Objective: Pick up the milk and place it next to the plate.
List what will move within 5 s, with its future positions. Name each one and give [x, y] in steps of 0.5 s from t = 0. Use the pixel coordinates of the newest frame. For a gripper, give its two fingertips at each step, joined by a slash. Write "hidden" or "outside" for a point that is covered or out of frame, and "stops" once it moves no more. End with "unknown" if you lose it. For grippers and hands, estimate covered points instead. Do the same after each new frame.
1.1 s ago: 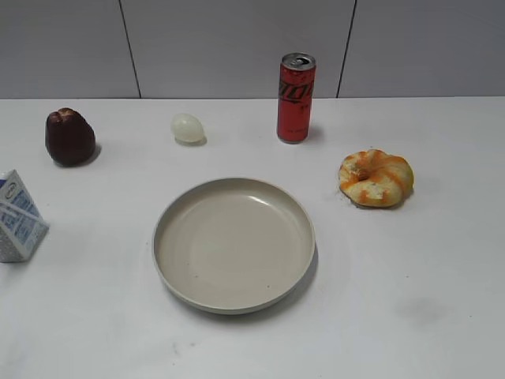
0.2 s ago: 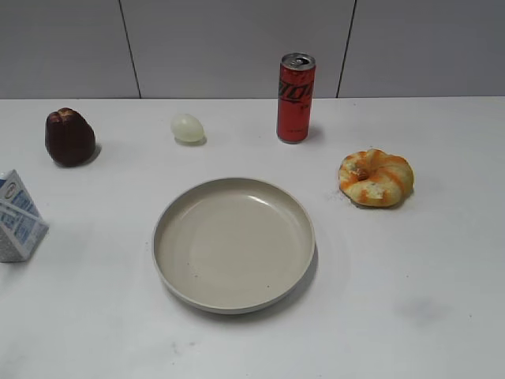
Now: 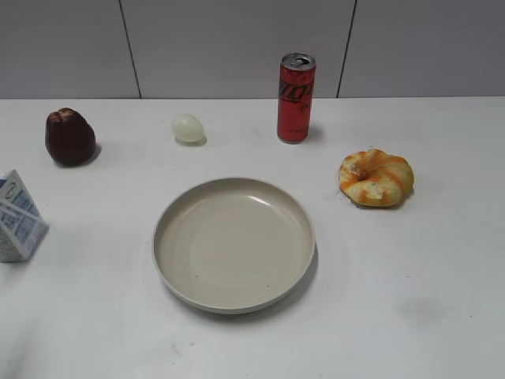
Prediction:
white and blue milk carton: [15, 217] [15, 217] [13, 218] [5, 199] [107, 85] [214, 127] [219, 145] stops
robot's left gripper: outside outside outside/[14, 220] outside [109, 72]/[119, 84] [215, 124]/[217, 138] [220, 144]/[220, 159] [223, 104]/[226, 135] outside/[102, 5] outside outside

